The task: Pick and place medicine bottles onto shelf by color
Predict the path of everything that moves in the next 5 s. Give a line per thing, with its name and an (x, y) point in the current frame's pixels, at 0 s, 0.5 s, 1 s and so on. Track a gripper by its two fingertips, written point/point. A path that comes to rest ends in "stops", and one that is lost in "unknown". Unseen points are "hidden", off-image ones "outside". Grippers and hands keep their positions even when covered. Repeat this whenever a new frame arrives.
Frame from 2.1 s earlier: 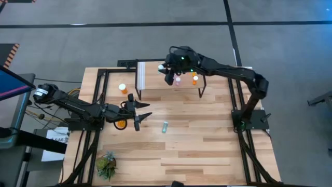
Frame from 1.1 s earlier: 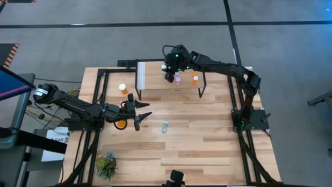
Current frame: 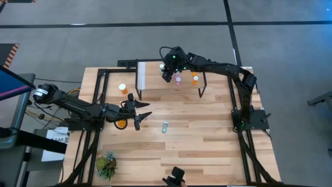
robot's right gripper: (161, 71)/(163, 67) (160, 70)/(163, 65) (167, 72)/(170, 66) (173, 75)/(176, 68) (174, 74)/(178, 68) (175, 74)/(178, 69) (175, 75)/(179, 70) (174, 76)/(178, 71) (175, 75)/(178, 72) (176, 75)/(178, 71) (178, 74)/(180, 71)

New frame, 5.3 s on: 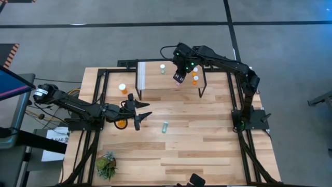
robot's left gripper: (150, 105)/(152, 112) (150, 105)/(152, 112) (150, 105)/(152, 112) (151, 108)/(152, 115) (161, 115)/(163, 124) (164, 121)/(168, 129) (160, 121)/(165, 128) (162, 124)/(167, 131) (158, 123)/(162, 130) (160, 126)/(162, 130) (166, 124)/(168, 127)
robot's right gripper: (178, 75)/(181, 71) (177, 75)/(181, 69) (179, 71)/(183, 65) (181, 84)/(185, 77) (191, 111)/(192, 103) (193, 131)/(194, 122) (191, 130)/(192, 121) stops

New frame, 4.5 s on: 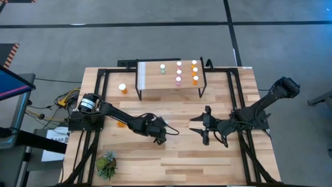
green medicine bottle: (164, 126) (170, 127) (175, 130) stops
robot's left gripper: (160, 126)/(162, 130) (166, 124)/(168, 127) (173, 134)/(173, 138) (174, 130)/(174, 134) (174, 130)/(174, 134) stops
robot's right gripper: (189, 129)/(190, 120) (190, 130)/(191, 121) (192, 131)/(192, 120) (187, 130)/(188, 120) (183, 135)/(182, 125) (183, 135)/(181, 123) (182, 134)/(181, 120) (182, 133)/(181, 120) (180, 133)/(180, 120) (177, 131)/(177, 119) (177, 133)/(177, 120)

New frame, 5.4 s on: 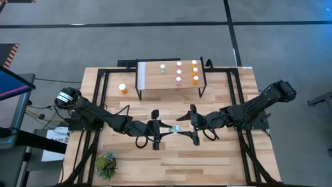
green medicine bottle: (175, 129) (175, 128) (175, 128) (174, 127) (173, 123) (170, 107) (166, 93) (162, 82) (162, 80) (163, 77) (163, 77)
robot's left gripper: (172, 128)/(173, 132) (172, 128)/(173, 132) (172, 127)/(172, 131) (172, 124)/(172, 132) (163, 115)/(165, 125) (154, 110)/(158, 120) (147, 105)/(152, 114) stops
robot's right gripper: (177, 133)/(177, 121) (177, 132)/(177, 122) (177, 130)/(177, 124) (177, 129)/(176, 123) (175, 124)/(176, 119) (172, 111)/(173, 105) (167, 92)/(168, 87) (162, 83)/(163, 78) (163, 81)/(164, 76) (163, 78)/(164, 73) (163, 78)/(164, 73)

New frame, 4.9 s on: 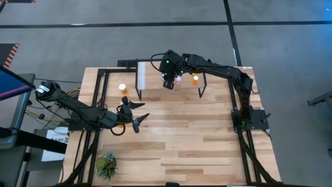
robot's left gripper: (145, 104)/(149, 113) (145, 104)/(149, 114) (145, 105)/(149, 114) (145, 105)/(149, 114) (132, 100)/(137, 108) (121, 92)/(126, 99) (115, 85)/(121, 90) (119, 84)/(123, 91) stops
robot's right gripper: (163, 78)/(164, 73) (163, 78)/(164, 73) (166, 78)/(168, 72) (180, 86)/(181, 79) (198, 111)/(197, 103) (203, 122)/(201, 114) (206, 128)/(204, 120) stops

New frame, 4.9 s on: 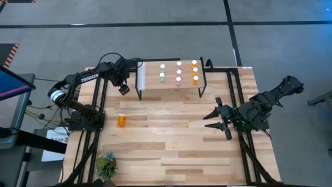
large orange medicine bottle: hidden hidden hidden hidden hidden (119, 71) (133, 68) (144, 67) hidden hidden hidden
robot's left gripper: (120, 84)/(125, 90) (120, 84)/(125, 90) (120, 85)/(124, 90) (120, 86)/(123, 90) (116, 82)/(119, 86) (111, 70)/(115, 75) (128, 65)/(132, 70) (142, 65)/(145, 70) (145, 65)/(147, 70) stops

